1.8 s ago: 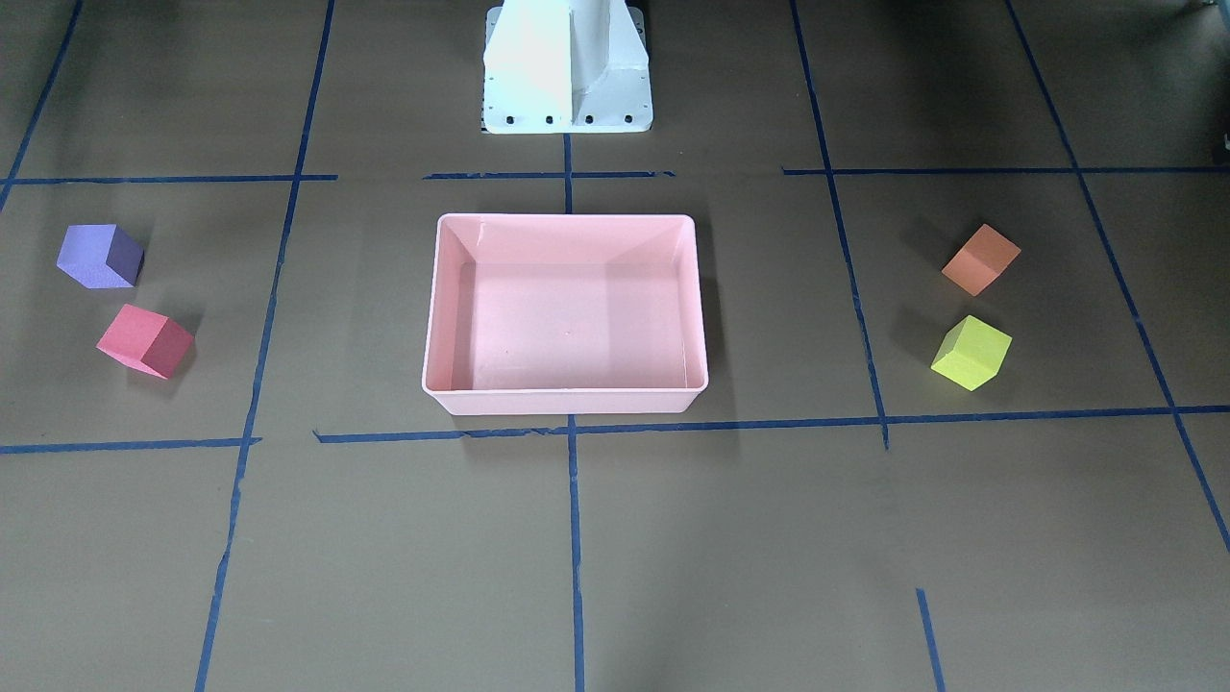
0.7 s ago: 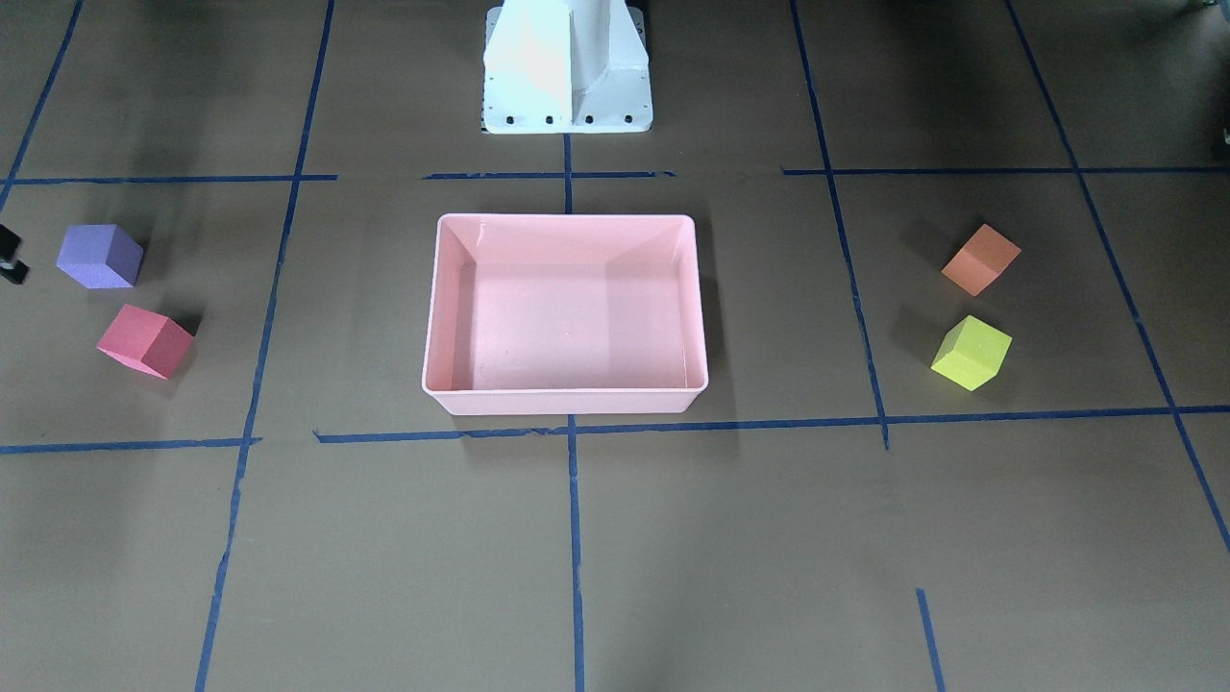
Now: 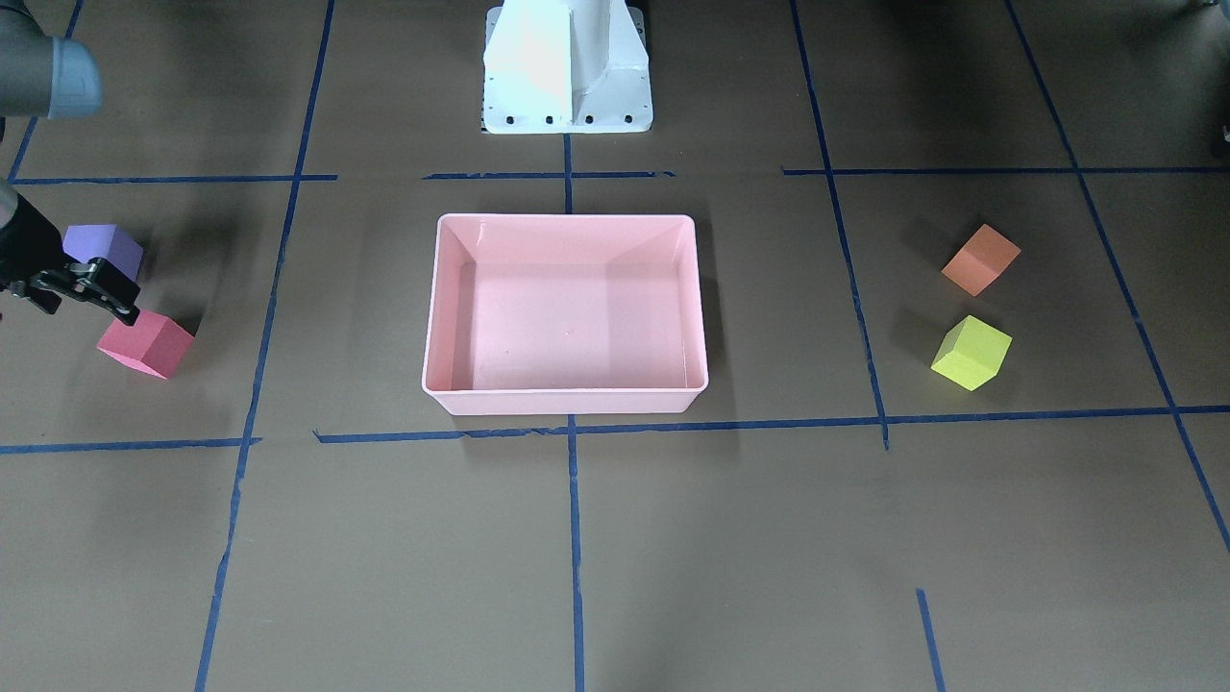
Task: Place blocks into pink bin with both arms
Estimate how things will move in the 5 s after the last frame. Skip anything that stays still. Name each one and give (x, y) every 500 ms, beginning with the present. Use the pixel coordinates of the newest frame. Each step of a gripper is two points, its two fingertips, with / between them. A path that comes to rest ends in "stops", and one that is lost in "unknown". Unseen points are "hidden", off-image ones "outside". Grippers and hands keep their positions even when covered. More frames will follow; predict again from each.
red block: (146, 340) (146, 340) (146, 340) (146, 340) (175, 347) (264, 342) (429, 302) (574, 302) (633, 318) (643, 330) (644, 331)
robot's left gripper: outside/(1219, 152) outside/(1216, 147) outside/(1216, 147) outside/(1217, 145) outside/(1213, 137) outside/(1212, 132) outside/(1219, 147) outside/(1211, 166) outside/(1208, 204) (1181, 300)/(1105, 268) (1088, 369)/(1018, 334)
robot's right gripper: (133, 320)/(59, 310) (163, 330)/(91, 320) (173, 330)/(101, 320) (182, 334)/(117, 325) (199, 337)/(152, 333) (290, 343)/(240, 343) (481, 290)/(430, 285) (598, 256)/(538, 248) (568, 262)/(489, 256) (425, 315)/(339, 317) (226, 315)/(131, 332)

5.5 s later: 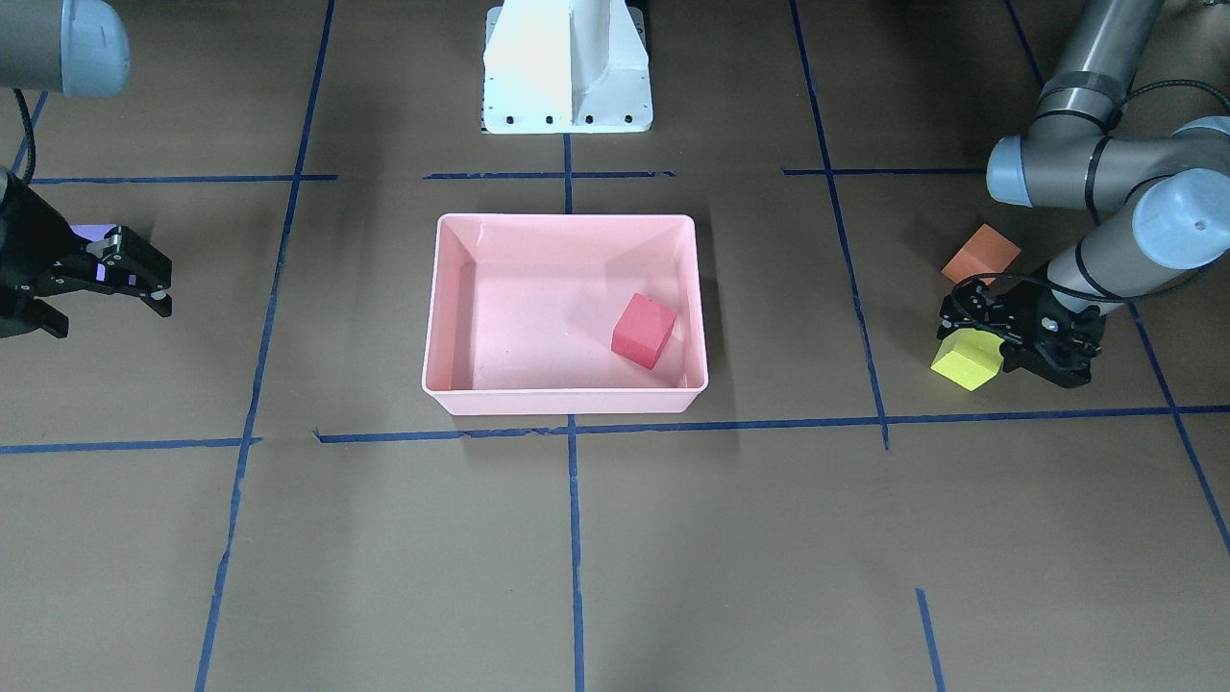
yellow block: (971, 352) (961, 347) (936, 344) (903, 340) (800, 323) (656, 300) (512, 276) (496, 274) stops
purple block: (100, 256) (100, 256) (100, 256) (100, 256) (100, 256) (100, 256) (100, 256) (100, 256) (101, 256) (103, 256) (149, 266)
robot's left gripper: (1009, 372)/(947, 342) (987, 366)/(926, 338) (973, 365)/(929, 346) (939, 353)/(898, 339) (833, 336)/(787, 326) (673, 289)/(624, 284) (644, 270)/(569, 263) (641, 266)/(566, 258) (640, 264)/(566, 256) (643, 264)/(569, 256) (662, 259)/(589, 248)
robot's right gripper: (166, 309)/(69, 329) (160, 309)/(65, 328) (150, 307)/(54, 327) (56, 289)/outside outside outside (38, 227)/outside (107, 250)/(37, 261) (124, 252)/(55, 262) (127, 257)/(72, 266) (171, 258)/(127, 266)

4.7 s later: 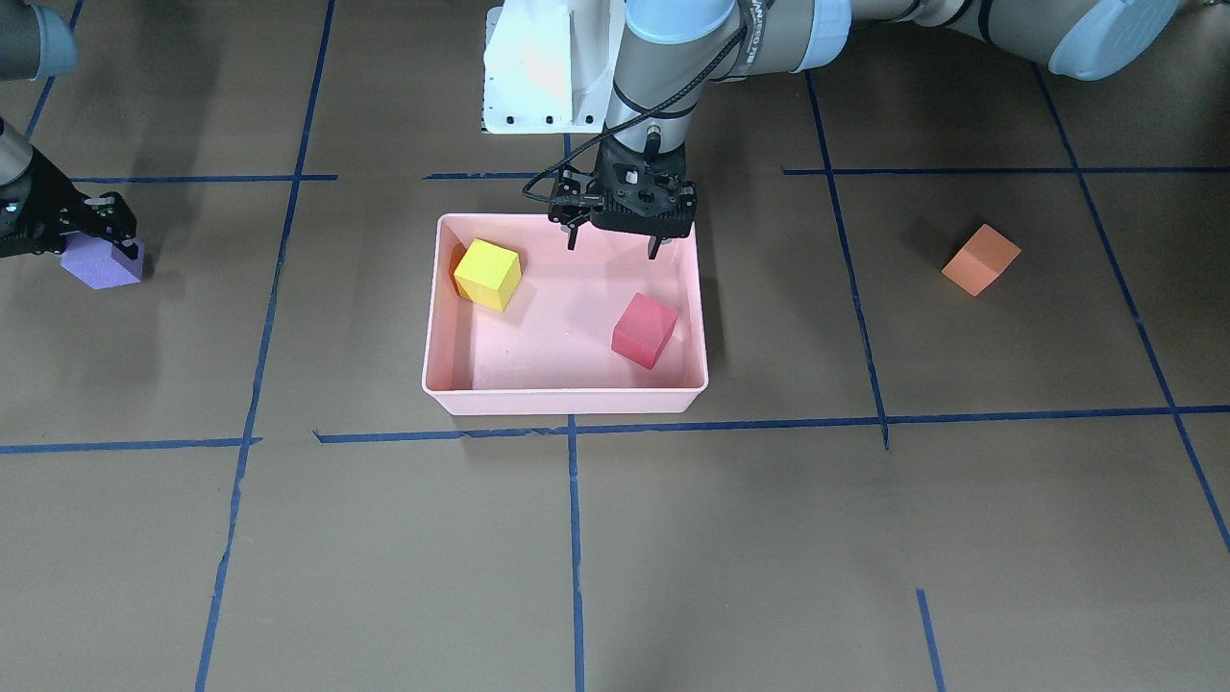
purple block: (104, 256) (180, 273) (345, 279) (493, 313) (548, 332) (558, 333) stops
orange block: (980, 259) (980, 259) (980, 259) (980, 259) (980, 259) (980, 259) (980, 259) (980, 259) (964, 266) (947, 272) (901, 276)
robot's left gripper: (645, 264)/(571, 256) (688, 254)/(616, 238) (796, 266)/(726, 237) (922, 275)/(854, 242) (988, 262)/(928, 225) (1017, 266)/(961, 229) (1021, 273)/(964, 240) (1019, 277)/(963, 245) (1004, 276)/(956, 248) (967, 275)/(937, 254) (913, 296)/(878, 277)
robot's right gripper: (133, 256)/(90, 264) (218, 271)/(174, 278) (377, 279)/(328, 279) (526, 293)/(475, 287) (579, 298)/(503, 288) (552, 294)/(477, 284) (535, 288)/(460, 280) (529, 289)/(454, 281) (527, 289)/(451, 281) (485, 297)/(405, 294) (349, 325)/(261, 331)

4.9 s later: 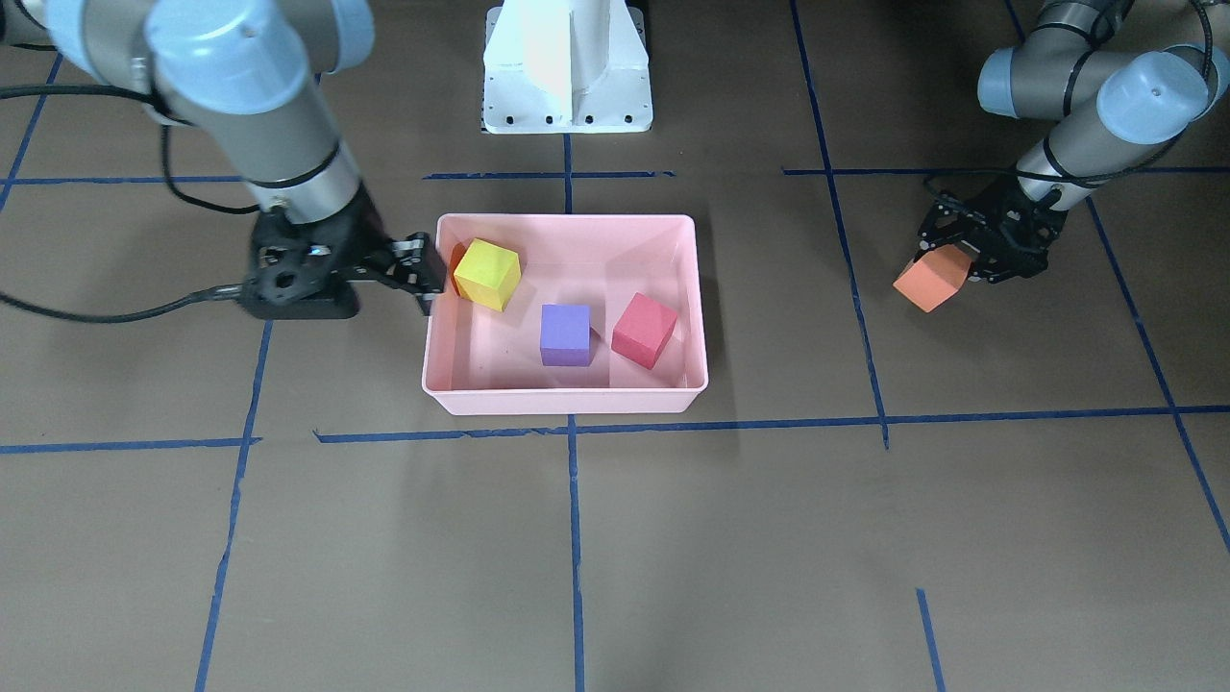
orange block: (934, 277) (807, 273) (702, 256) (610, 233) (585, 258) (577, 267) stops
robot's left gripper: (933, 293)/(899, 273) (834, 289)/(793, 273) (706, 252)/(661, 242) (639, 223)/(582, 216) (679, 215)/(606, 203) (845, 259)/(769, 233) (1100, 271)/(1017, 240) outside/(1220, 189) outside outside outside
robot's right gripper: (387, 316)/(301, 320) (227, 343)/(133, 357) (32, 331)/outside outside outside outside outside stops

